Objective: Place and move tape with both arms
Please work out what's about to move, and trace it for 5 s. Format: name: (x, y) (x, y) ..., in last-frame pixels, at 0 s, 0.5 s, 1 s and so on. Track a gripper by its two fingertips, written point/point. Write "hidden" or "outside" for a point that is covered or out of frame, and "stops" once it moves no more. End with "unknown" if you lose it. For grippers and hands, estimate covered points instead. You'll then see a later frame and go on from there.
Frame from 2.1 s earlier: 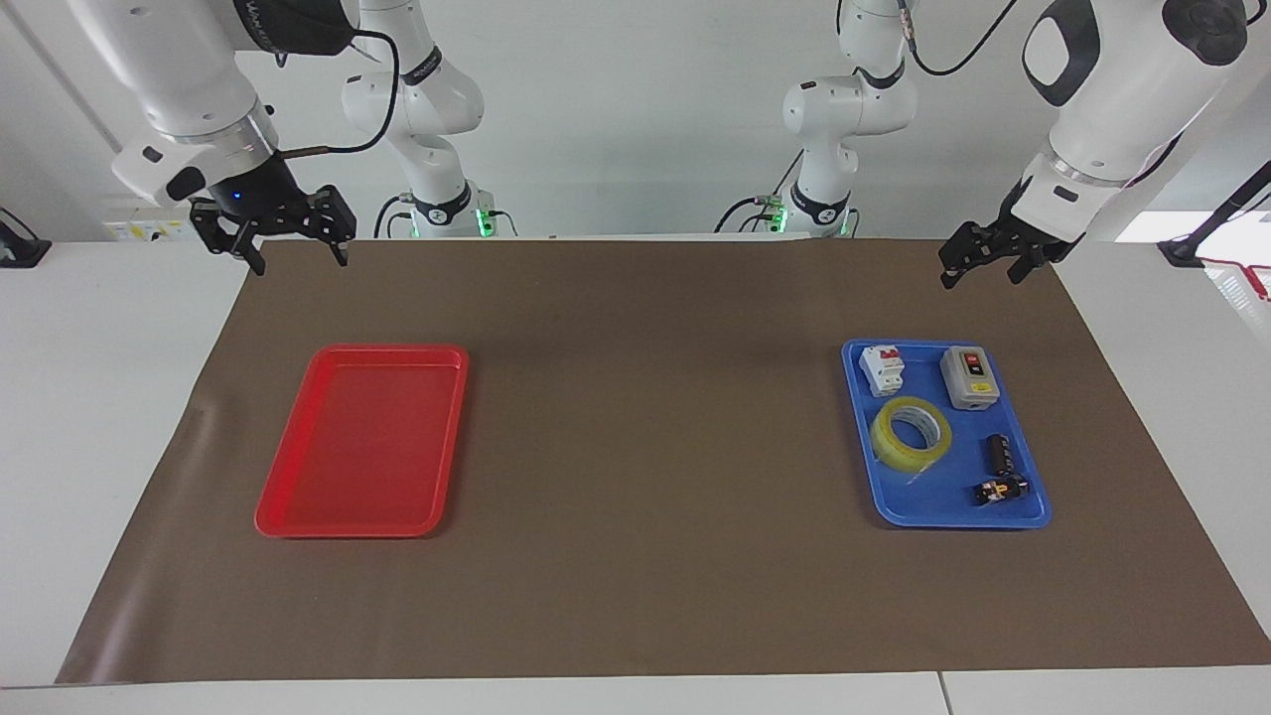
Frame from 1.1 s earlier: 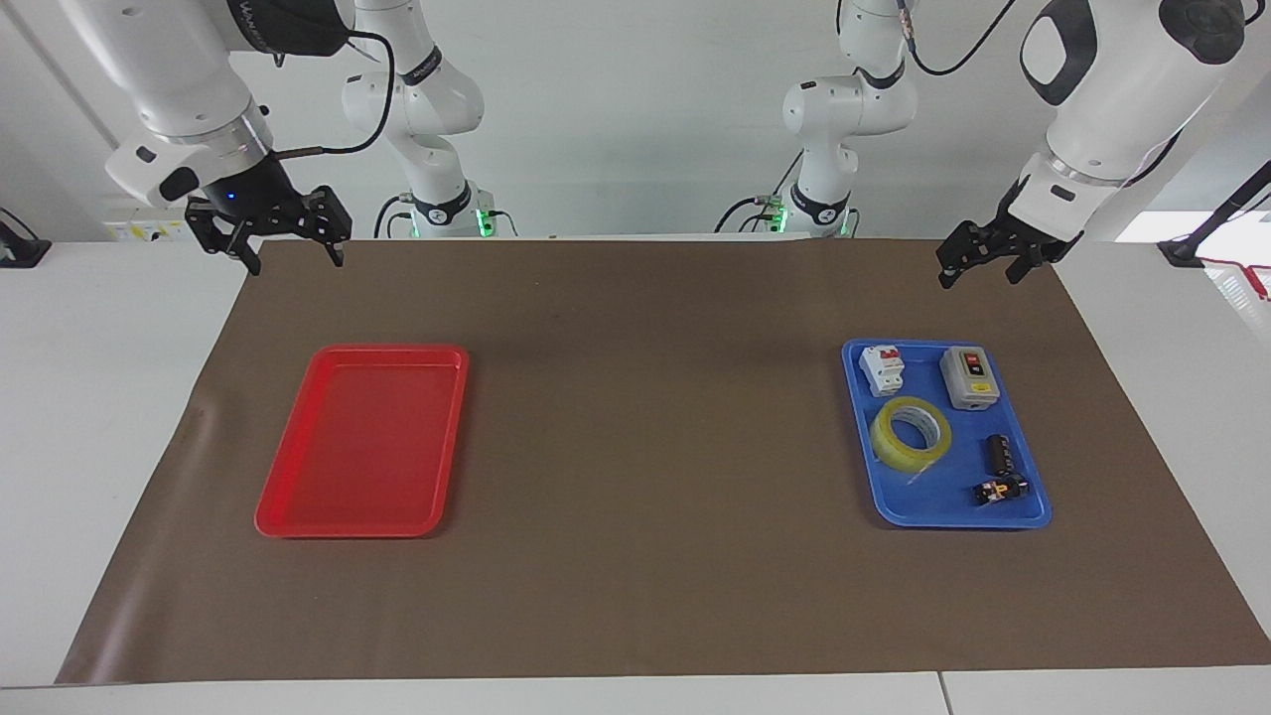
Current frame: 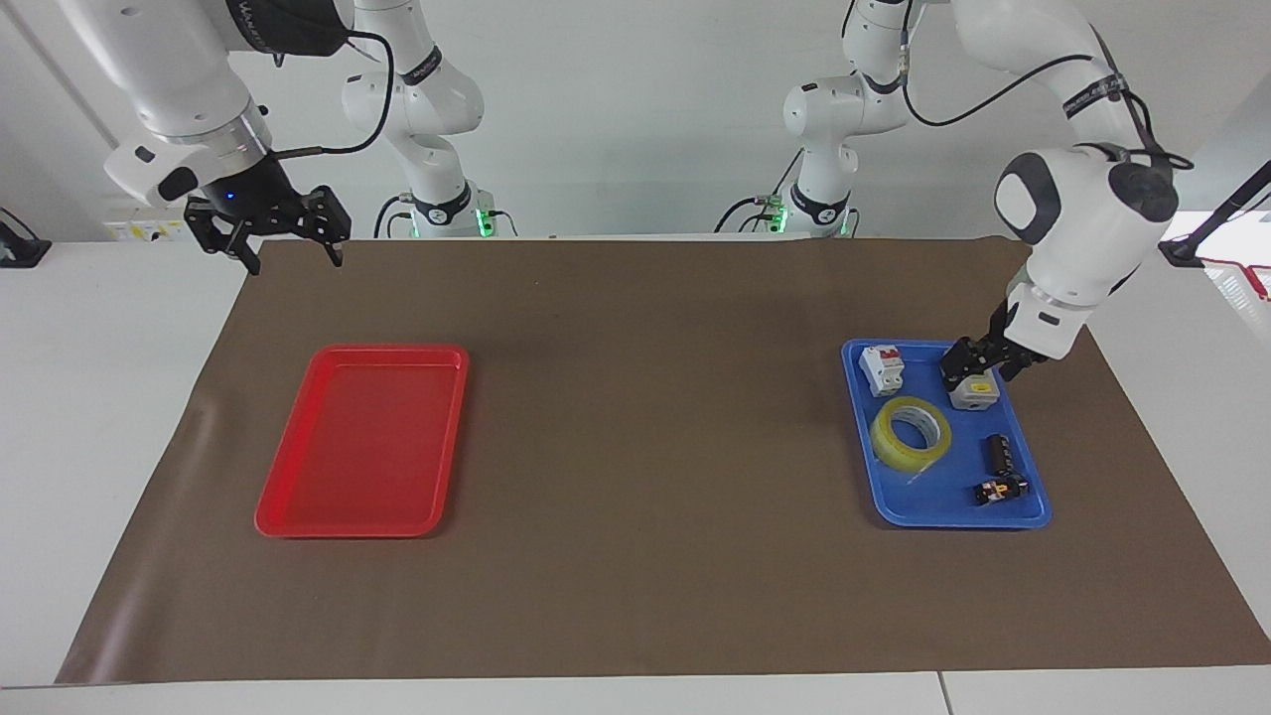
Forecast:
yellow tape roll: (912, 433) (912, 433) (912, 433) (913, 432) (892, 422) (793, 417) (678, 433) stops
robot's left gripper: (958, 381)/(1011, 372) (935, 417)/(985, 407) (931, 431)/(979, 421) (930, 435)/(956, 430) (950, 414)/(961, 412) (780, 418)/(792, 414) (698, 427)/(709, 424) (755, 426)/(796, 405) (922, 334)/(976, 316) (948, 300)/(1006, 287) (951, 293)/(1008, 281)
robot's right gripper: (257, 267)/(334, 260) (257, 267)/(334, 260) (257, 267)/(334, 260) (257, 267)/(334, 260) (257, 267)/(334, 260) (257, 267)/(334, 260) (257, 267)/(334, 260) (257, 267)/(334, 260) (254, 267)/(331, 260) (256, 268)/(332, 261) (382, 282)/(456, 278)

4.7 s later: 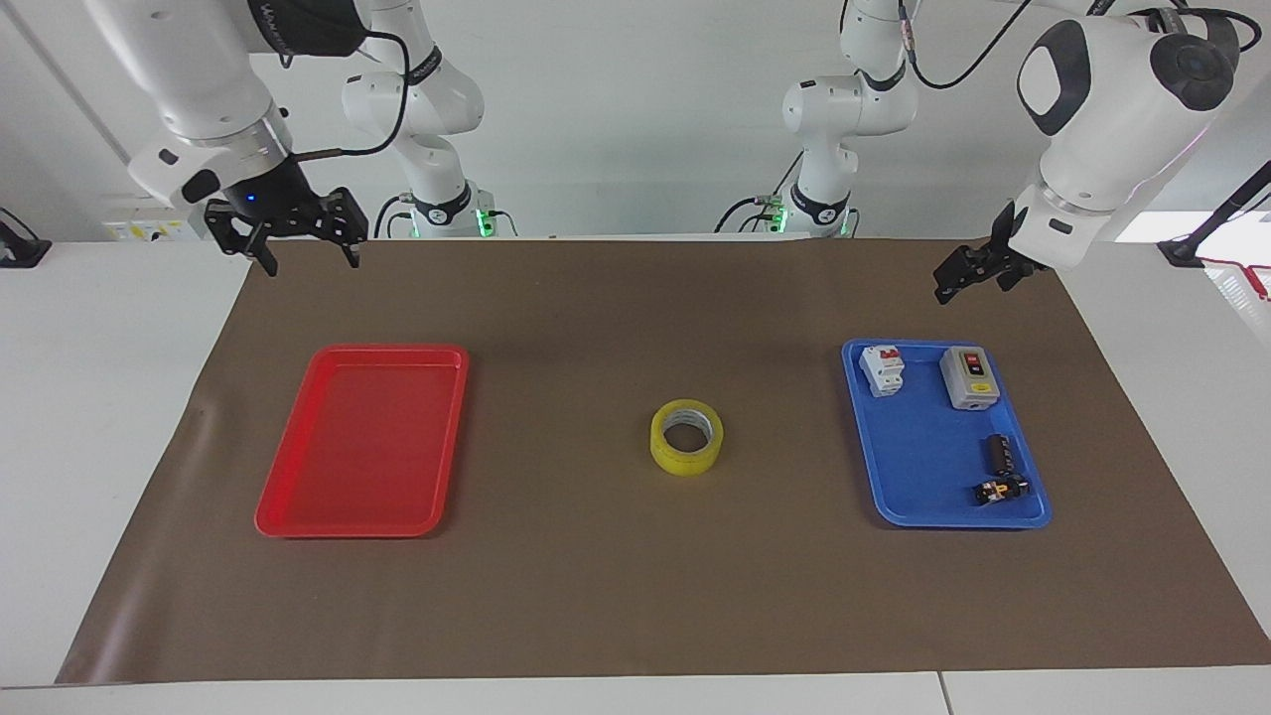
yellow tape roll: (685, 437) (685, 437) (685, 437) (685, 437) (685, 437) (677, 427) (611, 412) (475, 402) (382, 405) (365, 407) (370, 413)
robot's right gripper: (279, 268)/(355, 262) (449, 318)/(519, 317) (576, 378)/(637, 379) (628, 419)/(684, 416) (627, 433)/(680, 426) (640, 441)/(658, 437) (590, 431)/(603, 429) (431, 412)/(446, 409) (342, 436)/(357, 430) stops

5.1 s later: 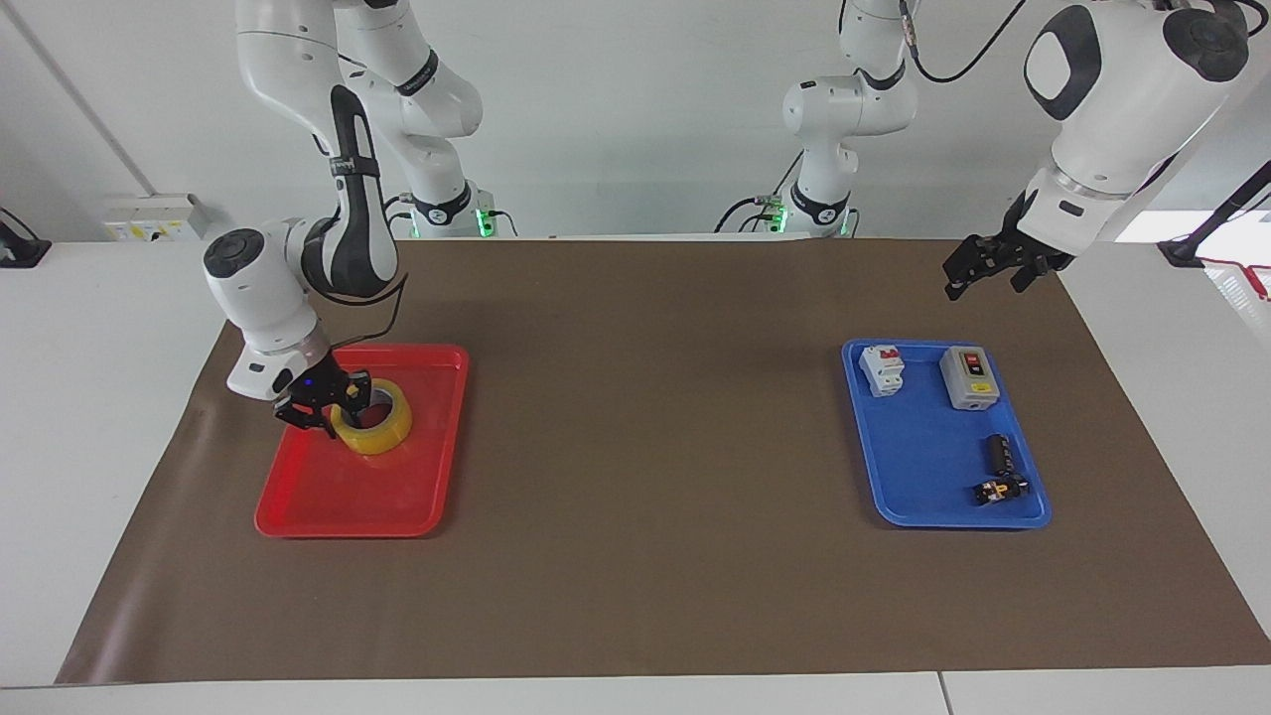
robot's right gripper: (331, 436)/(357, 426) (290, 395)/(352, 378) (271, 308)/(344, 304) (223, 214)/(301, 219) (236, 223)/(312, 227) stops

